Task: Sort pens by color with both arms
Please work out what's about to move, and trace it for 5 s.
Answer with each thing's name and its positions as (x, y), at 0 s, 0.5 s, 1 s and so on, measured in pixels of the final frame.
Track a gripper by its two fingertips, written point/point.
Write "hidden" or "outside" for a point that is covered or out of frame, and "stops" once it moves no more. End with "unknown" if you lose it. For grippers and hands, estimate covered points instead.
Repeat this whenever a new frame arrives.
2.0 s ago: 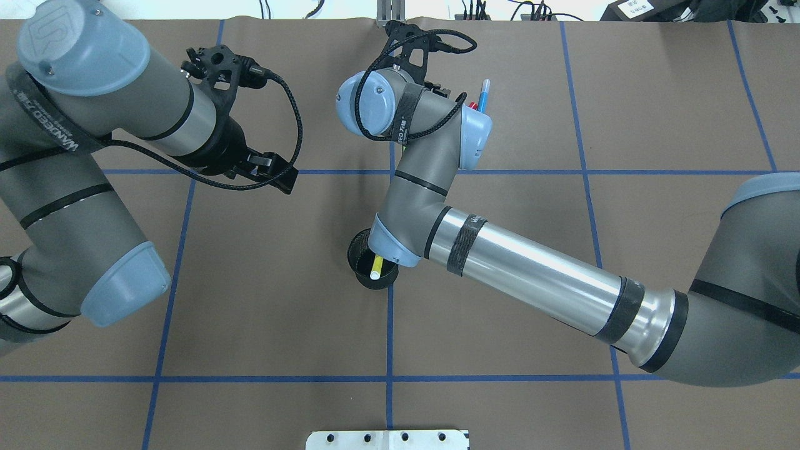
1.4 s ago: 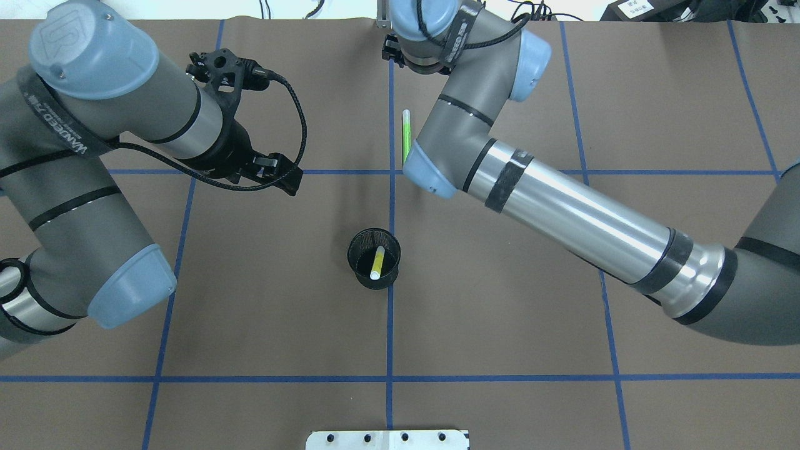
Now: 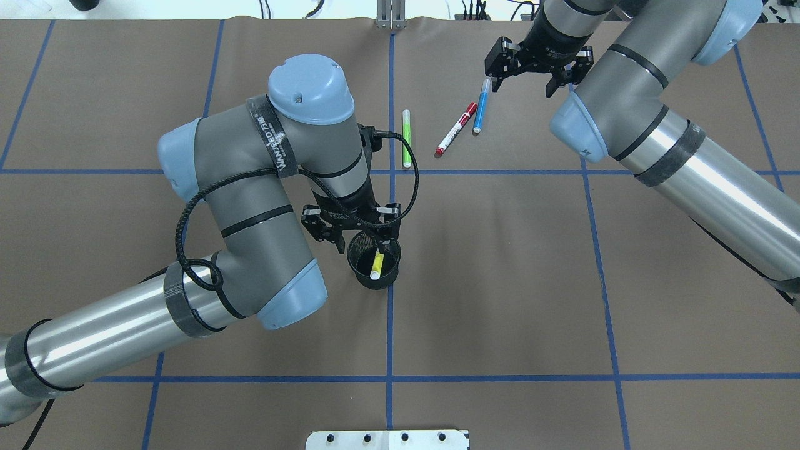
yellow marker: (378, 261) (378, 261) (376, 262) (375, 262) (375, 262) (374, 262) (374, 257) (360, 226) (346, 194) (349, 150) (373, 113)
black mesh pen cup: (374, 257) (374, 257) (374, 257) (374, 257) (374, 257) (374, 257) (376, 255) (377, 244) stops
robot's left gripper: (341, 247)/(385, 247) (354, 264)/(382, 264) (360, 272)/(383, 272) (367, 277)/(386, 277) (366, 278)/(384, 278) (369, 279)/(381, 278) (371, 274)/(381, 274) (361, 239)/(372, 238) (347, 205)/(359, 204) (353, 166)/(363, 164) (370, 128)/(378, 127)

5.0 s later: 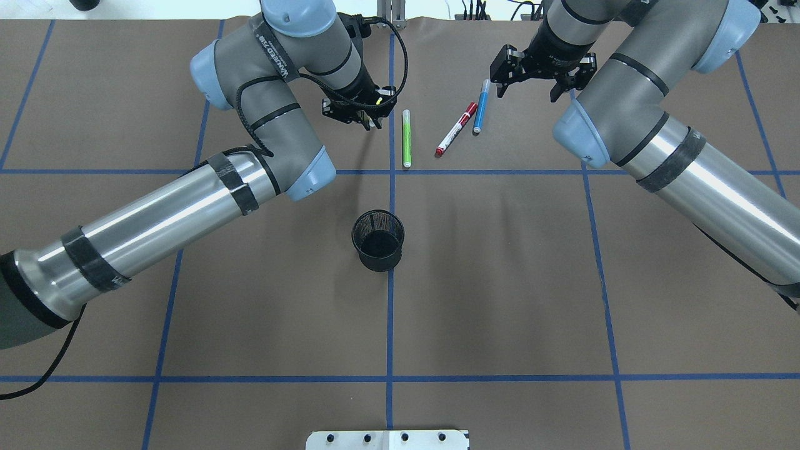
robot's left gripper: (370, 127)/(379, 126) (376, 117)/(384, 116) (368, 117)/(395, 113) (350, 116)/(392, 111) (248, 103)/(294, 107) (62, 61)/(110, 78) outside outside outside outside outside
robot's right gripper: (501, 94)/(549, 98) (501, 96)/(549, 99) (501, 96)/(549, 100) (514, 100)/(561, 101) (605, 106)/(651, 100) (761, 131)/outside outside outside stops

